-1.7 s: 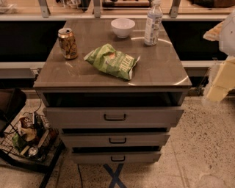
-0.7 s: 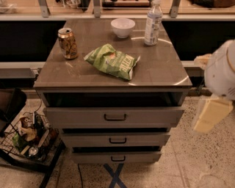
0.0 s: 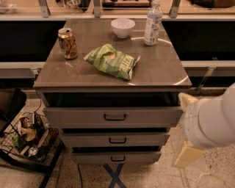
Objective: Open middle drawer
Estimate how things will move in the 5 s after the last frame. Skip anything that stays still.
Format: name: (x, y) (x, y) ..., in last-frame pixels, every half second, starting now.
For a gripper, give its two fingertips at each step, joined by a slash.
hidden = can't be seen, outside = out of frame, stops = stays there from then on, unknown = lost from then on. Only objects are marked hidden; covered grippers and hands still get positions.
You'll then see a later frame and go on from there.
robot gripper: (180, 95)/(178, 166) (167, 123)/(169, 183) (163, 133)/(166, 187) (146, 138)/(152, 187) (135, 139)/(142, 187) (129, 138)/(136, 185) (124, 137)/(130, 180) (120, 137)/(126, 178) (117, 138)/(123, 178) (115, 137)/(120, 177) (117, 134)/(122, 175)

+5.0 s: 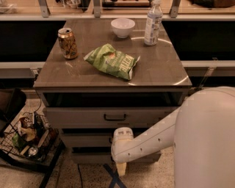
gray drawer with black handle: (116, 137) (116, 137) (116, 138) (116, 142) (116, 143) (116, 144) (116, 146) stops
robot gripper: (117, 134)/(122, 175) (120, 135)/(122, 172) (121, 140)/(121, 164) (120, 146)/(120, 156) (120, 148)/(120, 153) (120, 150)/(120, 155) (121, 154)/(121, 159) (122, 158)/(122, 163) (122, 159)/(122, 164) (123, 156)/(123, 161) (124, 153)/(124, 159)

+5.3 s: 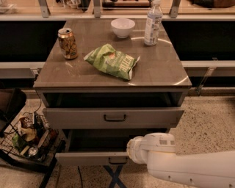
gray drawer with black handle: (116, 148) (116, 148) (116, 148) (116, 148) (116, 148) (116, 148) (116, 148) (116, 149) (116, 151) (116, 154) (116, 157)
robot gripper: (128, 145)/(129, 150) (132, 138)/(132, 143) (137, 135)/(137, 140) (138, 137)/(138, 142) (137, 137)/(137, 142) (138, 139)/(138, 144) (138, 141)/(138, 147) (138, 144)/(139, 149) (140, 148)/(140, 154) (141, 153)/(141, 158) (141, 158)/(141, 163)

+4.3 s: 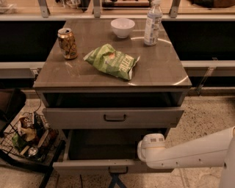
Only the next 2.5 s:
gray drawer with black handle: (116, 153) (116, 156) (116, 160) (116, 162) (116, 164) (116, 165)
robot gripper: (141, 151)/(141, 156) (141, 156)/(141, 161) (141, 161)/(141, 166) (141, 162)/(141, 171) (140, 155)/(142, 175) (140, 148)/(142, 179)

